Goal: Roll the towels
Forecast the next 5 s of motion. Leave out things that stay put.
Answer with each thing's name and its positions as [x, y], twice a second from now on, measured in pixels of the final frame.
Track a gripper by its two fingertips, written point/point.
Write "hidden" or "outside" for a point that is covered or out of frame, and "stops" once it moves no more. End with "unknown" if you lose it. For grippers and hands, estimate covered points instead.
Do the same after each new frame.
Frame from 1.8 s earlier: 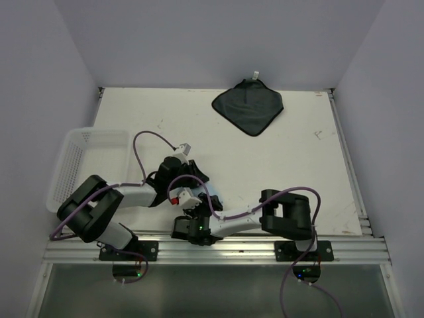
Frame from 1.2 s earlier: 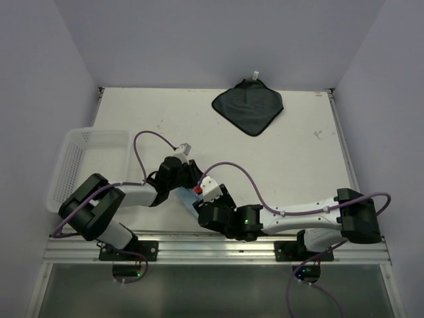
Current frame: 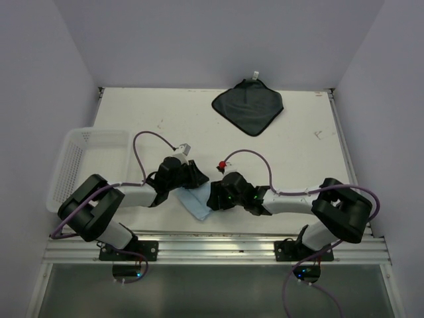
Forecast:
robot's left gripper: [205, 178]/[208, 178] [206, 175]/[209, 175] [207, 169]/[211, 169] [203, 177]/[206, 177] [200, 183]/[204, 183] [200, 183]/[203, 183] [200, 183]/[203, 183] [200, 183]/[203, 183] [199, 184]/[203, 183] [197, 180]/[203, 179] [191, 168]/[200, 167]
robot's right gripper: [208, 204]/[217, 201] [208, 205]/[215, 202] [205, 201]/[212, 197] [204, 204]/[210, 199] [203, 207]/[211, 199] [200, 209]/[211, 199] [196, 215]/[210, 202] [201, 199]/[215, 193] [199, 206]/[210, 202] [200, 206]/[207, 203] [198, 204]/[204, 200]

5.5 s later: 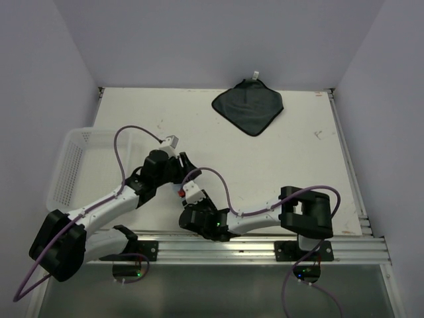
light blue towel: [191, 196] [191, 195] [191, 195] [190, 196] [189, 196] [189, 196] [188, 194] [186, 191] [185, 187] stops
robot's left gripper: [191, 172]/[200, 171] [193, 181]/[201, 180] [193, 184]/[201, 183] [192, 185]/[200, 184] [191, 186]/[199, 185] [190, 186]/[198, 186] [183, 180]/[196, 179] [171, 173]/[189, 172] [168, 185]/[187, 179] [170, 191]/[189, 182] [174, 191]/[192, 181]
robot's right gripper: [196, 202]/[203, 198] [196, 203]/[203, 198] [195, 205]/[204, 199] [196, 206]/[209, 196] [192, 210]/[206, 199] [196, 209]/[204, 203] [196, 208]/[202, 204] [198, 208]/[204, 203] [195, 202]/[202, 198] [191, 201]/[197, 197] [189, 201]/[196, 197]

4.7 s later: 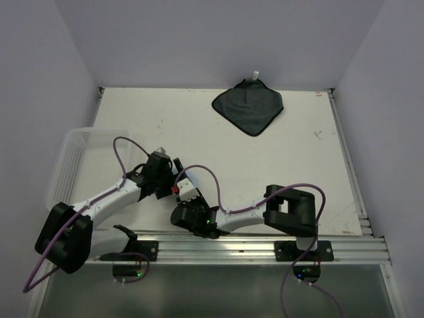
light blue towel: [185, 185] [184, 184] [184, 184] [185, 183] [186, 181] [187, 178] [188, 172] [168, 147] [135, 138] [110, 149] [104, 155]
robot's left gripper: [172, 191]/[191, 182] [176, 190]/[193, 180] [179, 190]/[195, 183] [184, 188]/[191, 185] [185, 188]/[192, 185] [186, 185]/[193, 183] [186, 174]/[194, 172] [172, 152]/[180, 150] [118, 127]/[127, 125] [97, 147]/[105, 145] [92, 154]/[101, 151]
robot's right gripper: [190, 201]/[197, 197] [187, 201]/[193, 198] [186, 201]/[193, 197] [187, 201]/[193, 197] [187, 204]/[201, 196] [199, 204]/[216, 195] [202, 205]/[221, 195] [214, 193]/[234, 185] [217, 195]/[236, 186] stops

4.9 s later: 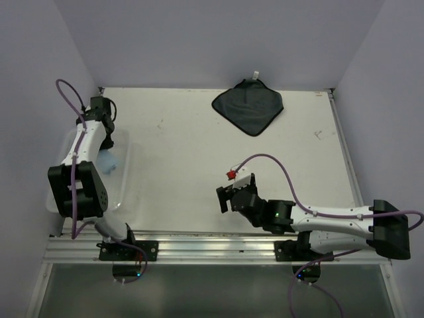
robot's left gripper: [92, 153]/[100, 151] [99, 159]/[107, 156] [104, 159]/[111, 156] [106, 158]/[116, 152] [107, 156]/[122, 146] [106, 160]/[122, 148] [101, 160]/[118, 149] [88, 147]/[108, 134] [116, 122]/[140, 118] [134, 129]/[156, 127] [139, 130]/[160, 129]
robot's right gripper: [219, 195]/[238, 186] [220, 193]/[239, 184] [220, 193]/[239, 183] [218, 192]/[237, 183] [217, 192]/[236, 183] [218, 192]/[237, 183] [218, 190]/[238, 181] [217, 189]/[236, 179] [233, 148]/[248, 147] [260, 128]/[267, 131] [255, 126]/[262, 129]

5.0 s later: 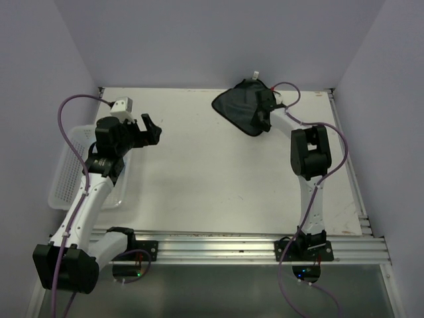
dark grey towel: [247, 107] [245, 118] [240, 143] [234, 162] [227, 180] [227, 181] [227, 181] [228, 183] [230, 184] stops
robot's left gripper: [139, 131]/[160, 129] [139, 131]/[161, 129] [141, 131]/[162, 130] [154, 136]/[174, 137] [169, 147]/[188, 149] [168, 151]/[188, 152] [168, 151]/[187, 152] [167, 151]/[187, 152] [177, 155]/[194, 155] [189, 159]/[201, 159] [194, 157]/[199, 157]
robot's right gripper: [255, 126]/[261, 129] [255, 139]/[256, 139] [231, 176]/[231, 176] [223, 186]/[229, 186] [253, 145]/[257, 146] [251, 141]/[257, 143] [246, 136]/[253, 138] [252, 142]/[252, 142] [269, 149]/[269, 149] [266, 150]/[266, 150] [265, 150]/[265, 150]

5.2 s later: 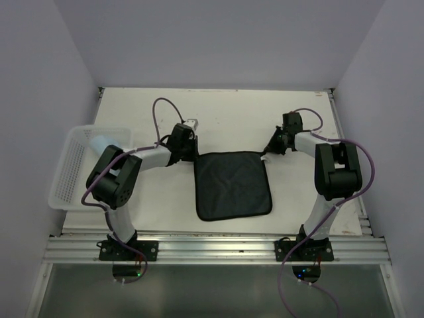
dark grey towel: [233, 185] [231, 186] [227, 182] [220, 177] [219, 179] [219, 178] [220, 179] [220, 182] [220, 185] [221, 188] [221, 190]
robot's left gripper: [196, 156]/[199, 157] [198, 157]/[198, 157] [190, 155]/[190, 155] [184, 143]/[184, 143] [182, 149]/[182, 149] [182, 148]/[182, 148] [182, 150]/[182, 150] [182, 155]/[182, 155] [182, 163]/[182, 163] [182, 168]/[182, 168] [184, 175]/[184, 175]
robot's right gripper: [266, 150]/[266, 150] [266, 151]/[266, 151] [260, 151]/[260, 151] [261, 140]/[261, 140] [263, 148]/[263, 148] [264, 146]/[264, 146] [264, 143]/[264, 143] [266, 152]/[266, 152] [266, 159]/[266, 159] [266, 168]/[266, 168] [269, 172]/[269, 172]

